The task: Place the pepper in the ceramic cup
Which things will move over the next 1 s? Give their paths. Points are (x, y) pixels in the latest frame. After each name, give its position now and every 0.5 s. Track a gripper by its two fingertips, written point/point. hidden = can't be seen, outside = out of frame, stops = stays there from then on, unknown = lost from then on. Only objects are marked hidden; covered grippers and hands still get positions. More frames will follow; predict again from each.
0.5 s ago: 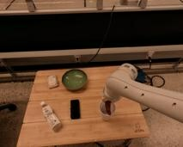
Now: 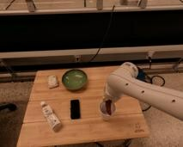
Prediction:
robot's right gripper: (110, 103)/(103, 102) (117, 103)/(98, 100) (118, 103)/(97, 100)

